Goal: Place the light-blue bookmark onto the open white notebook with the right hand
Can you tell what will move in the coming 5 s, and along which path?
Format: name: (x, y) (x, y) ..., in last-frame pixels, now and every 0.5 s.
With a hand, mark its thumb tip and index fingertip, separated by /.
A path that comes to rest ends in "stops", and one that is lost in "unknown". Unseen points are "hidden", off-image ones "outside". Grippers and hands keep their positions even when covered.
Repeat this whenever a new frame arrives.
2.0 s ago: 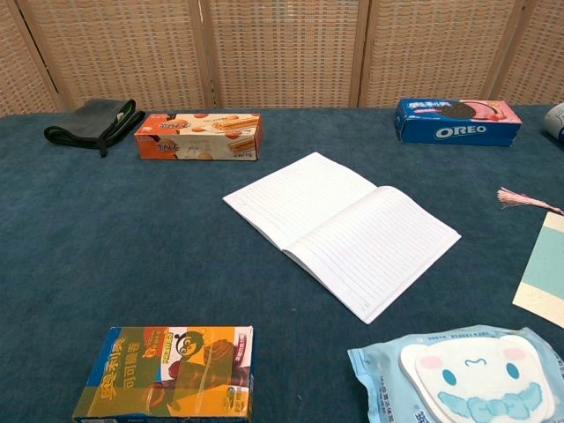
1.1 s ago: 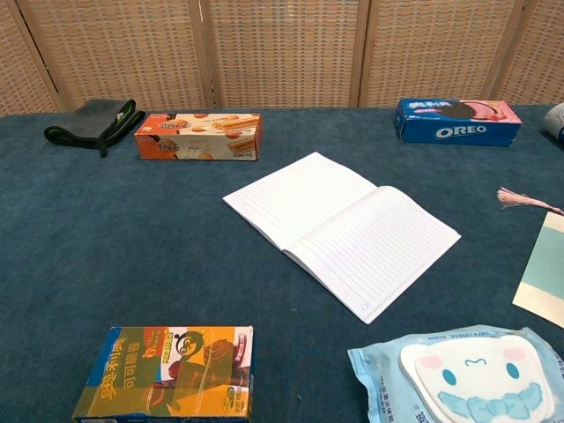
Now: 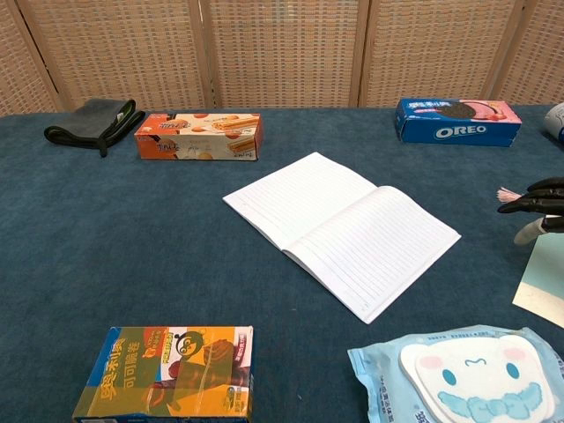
light-blue bookmark with pink tassel: (560, 269) (560, 269) (560, 269) (560, 269) (562, 253) (509, 142) (405, 127) (347, 157) (330, 187) (321, 192) (317, 197)
right robot hand: (562, 268)/(516, 241) (562, 272)/(514, 246) (562, 279)/(514, 253) (562, 284)/(521, 260) (562, 265)/(538, 244) (523, 163)/(475, 137) (422, 142)/(381, 122) (362, 172)/(325, 153) (344, 203)/(308, 182) (334, 207)/(298, 181) (325, 188)/(273, 159)

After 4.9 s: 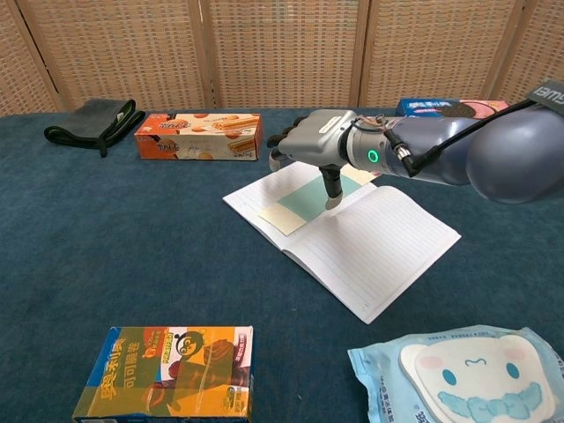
light-blue bookmark with pink tassel: (317, 197) (317, 197) (317, 197) (317, 197) (315, 198) (315, 199) (315, 198) (311, 199) (307, 201) (306, 204) (306, 207)
right robot hand: (329, 208)/(275, 169) (309, 110)/(267, 119) (328, 154)/(288, 160) (336, 179)/(300, 184) (334, 189)/(300, 194) (327, 190)/(296, 194) (338, 186)/(306, 189) (340, 193)/(306, 192) (336, 200)/(302, 196) (339, 203)/(302, 199) (342, 203)/(302, 201)

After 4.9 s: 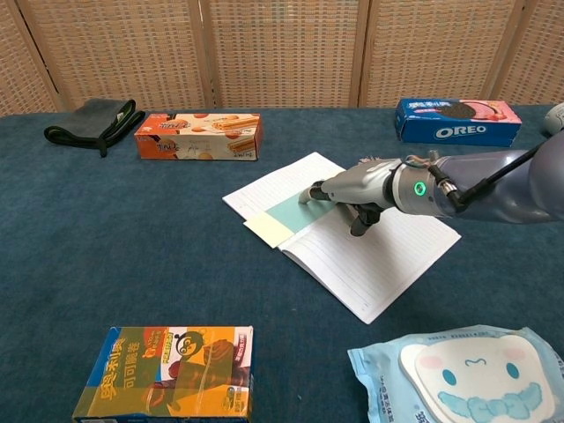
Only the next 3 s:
light-blue bookmark with pink tassel: (305, 208) (314, 204) stops
right robot hand: (341, 204)/(301, 202) (348, 199)/(309, 198) (350, 198)/(313, 198) (348, 200)/(312, 199) (347, 198)/(312, 198) (343, 190)/(308, 191) (341, 185)/(306, 186)

